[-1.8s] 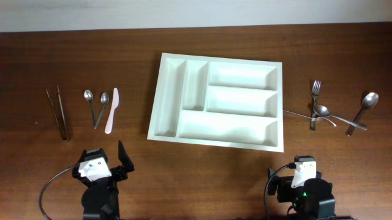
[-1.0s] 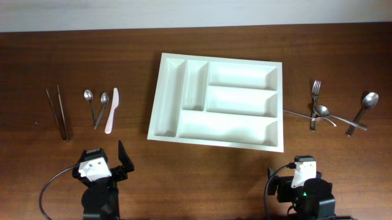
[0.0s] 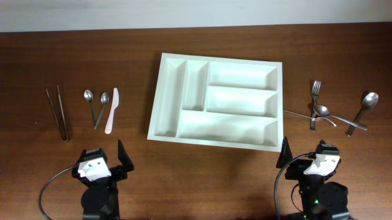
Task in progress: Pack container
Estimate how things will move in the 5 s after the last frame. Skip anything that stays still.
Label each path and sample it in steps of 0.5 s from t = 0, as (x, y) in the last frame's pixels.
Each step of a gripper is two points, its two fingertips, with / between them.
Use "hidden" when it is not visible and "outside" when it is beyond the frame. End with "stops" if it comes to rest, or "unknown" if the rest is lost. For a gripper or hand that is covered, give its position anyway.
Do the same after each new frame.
large metal spoon: (364, 111) (364, 111) (364, 111) (364, 111) (364, 111) (364, 111) (364, 111) (364, 111) (364, 111) (371, 103) (384, 70)
large metal spoon: (337, 117) (337, 117) (337, 117) (337, 117) (337, 117) (337, 117) (337, 117) (337, 117) (337, 117) (340, 114) (340, 96)
robot's left gripper: (86, 151)/(118, 141) (87, 147)/(120, 139) (80, 134)/(115, 125) (65, 80)/(103, 72) (61, 79)/(93, 69) (65, 82)/(95, 72) stops
robot's right gripper: (285, 138)/(319, 141) (277, 140)/(310, 139) (280, 108)/(315, 110) (325, 64)/(359, 75) (352, 73)/(379, 89) (352, 86)/(379, 102) (355, 105)/(380, 121) (354, 112)/(370, 124) (362, 110)/(369, 115) (362, 117)/(362, 117) (385, 57)/(385, 57)

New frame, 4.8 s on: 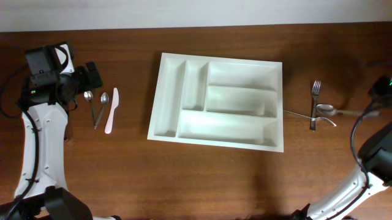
large metal spoon: (377, 97) (337, 54) (278, 53) (248, 70) (243, 80) stops
large metal spoon: (343, 112) (335, 95) (332, 94) (332, 94) (332, 94) (332, 94) (332, 94) (332, 94) (332, 94) (335, 95) (329, 73)
robot's right gripper: (377, 95)/(377, 95) (335, 32)/(336, 32) (255, 55)/(255, 54) (245, 74)/(246, 70) (263, 58)/(277, 50) (345, 81)/(360, 94) (331, 90)/(343, 101) (332, 89)/(344, 99) (332, 94)/(340, 101) (334, 100)/(334, 101) (342, 80)/(343, 80)

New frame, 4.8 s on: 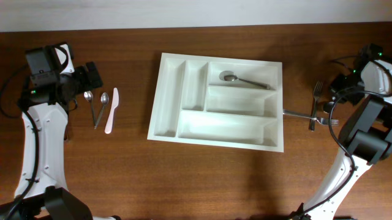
large metal spoon: (336, 95) (318, 40) (235, 67) (241, 68) (243, 74) (242, 84) stops
metal fork: (315, 105) (315, 105) (315, 105) hidden hidden hidden (315, 105) (315, 105) (316, 102) (329, 78) (293, 64)
robot's right gripper: (335, 99)/(336, 99) (308, 37)/(308, 37) (237, 70)/(237, 70) (239, 70)/(239, 70) (246, 77)/(247, 71) (248, 60)/(270, 48) (322, 74)/(341, 84) (313, 98)/(328, 105) (317, 101)/(318, 101) (328, 79)/(328, 79) (292, 48)/(292, 48)

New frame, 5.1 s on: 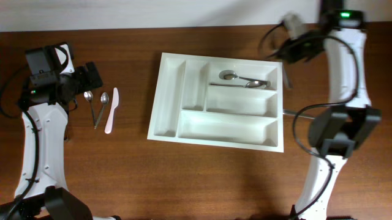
metal fork: (284, 62) (244, 89) (242, 107) stops
robot's right gripper: (273, 57)/(273, 57) (238, 90)/(238, 90) (234, 104)/(239, 84) (255, 56)/(279, 54) (315, 53)/(334, 75) (326, 57)/(350, 80) (342, 42)/(367, 73) (364, 55)/(387, 87) (318, 93)/(331, 113) (305, 104)/(314, 122) (306, 109)/(311, 119)

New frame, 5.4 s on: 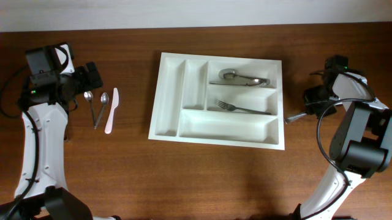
metal fork: (312, 111) (315, 101) (304, 74) (246, 78) (242, 88) (238, 97) (235, 105) stops
robot's left gripper: (66, 82)/(96, 72) (66, 82)/(96, 72) (66, 82)/(96, 72) (66, 82)/(96, 72) (66, 82)/(96, 72) (66, 82)/(96, 72) (64, 78)/(95, 69) (84, 83)/(110, 73) (50, 122)/(76, 104) (37, 140)/(61, 123) (54, 142)/(74, 131)
robot's right gripper: (309, 112)/(310, 113) (313, 110)/(314, 110) (298, 65)/(299, 65) (246, 80)/(246, 79) (240, 94)/(240, 93) (235, 96)/(237, 88) (290, 32)/(312, 26) (350, 33)/(381, 48) (346, 39)/(377, 55) (344, 40)/(374, 56) (342, 44)/(373, 60)

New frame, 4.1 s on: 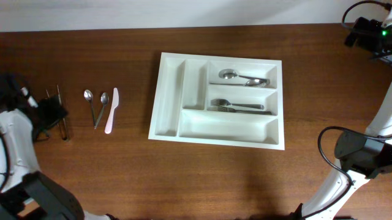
metal tongs: (60, 115) (60, 115) (60, 115) (60, 114) (52, 100) (117, 63) (210, 96) (230, 117) (233, 125) (230, 131) (230, 131)
robot's left gripper: (41, 132)/(65, 112) (42, 141)/(65, 125) (54, 139)/(74, 130) (58, 130)/(66, 127) (56, 124)/(60, 122) (108, 59)/(113, 61) (204, 95)/(204, 99) (214, 113)/(214, 116) (218, 119)/(218, 123) (203, 104)/(211, 129) (95, 75)/(128, 77)
robot's right gripper: (346, 40)/(377, 55) (344, 41)/(374, 57) (342, 45)/(372, 61) stops

